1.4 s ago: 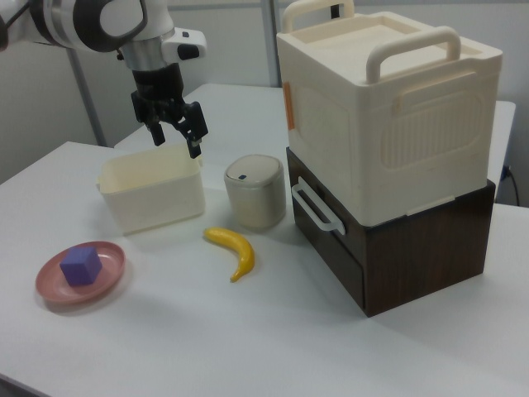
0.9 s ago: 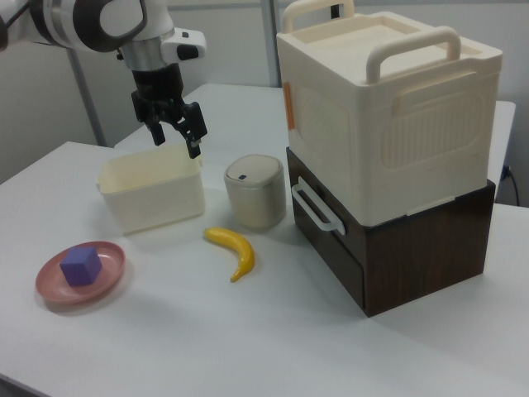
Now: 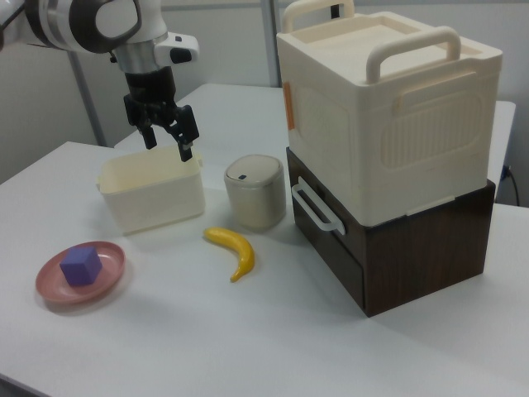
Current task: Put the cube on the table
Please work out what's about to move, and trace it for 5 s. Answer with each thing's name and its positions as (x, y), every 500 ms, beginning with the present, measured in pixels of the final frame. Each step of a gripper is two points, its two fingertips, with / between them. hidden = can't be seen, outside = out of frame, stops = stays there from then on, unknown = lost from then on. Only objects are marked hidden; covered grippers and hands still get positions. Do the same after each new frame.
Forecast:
purple cube: (81, 266) (81, 266) (81, 266) (81, 266) (81, 266) (81, 266) (81, 266) (81, 266) (81, 265) (97, 263) (142, 258)
gripper: (187, 160)/(155, 149) (179, 164)/(148, 155) (178, 173)/(149, 164) (159, 196)/(128, 192) (132, 208)/(98, 208) (100, 208)/(62, 213) (92, 233)/(53, 241) (96, 254)/(59, 264) (95, 265)/(63, 274) (93, 260)/(74, 265) (139, 236)/(121, 238)

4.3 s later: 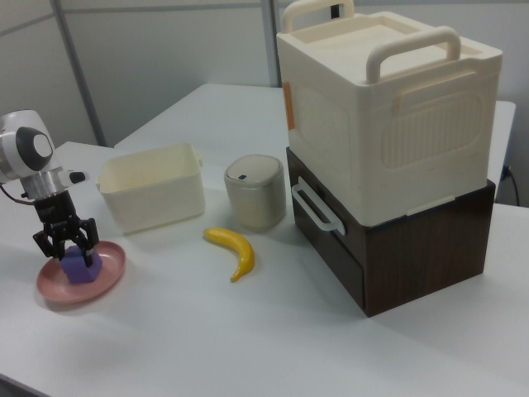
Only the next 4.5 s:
purple cube: (81, 265) (126, 260) (170, 255) (177, 253) (183, 252) stops
gripper: (91, 267)/(71, 272) (119, 240)/(101, 243) (168, 228)/(141, 230) (174, 220)/(144, 221) (198, 175)/(170, 172) (215, 155)/(186, 143) (214, 151)/(184, 138) (211, 161)/(176, 152) (208, 162)/(173, 154) (200, 166)/(165, 156)

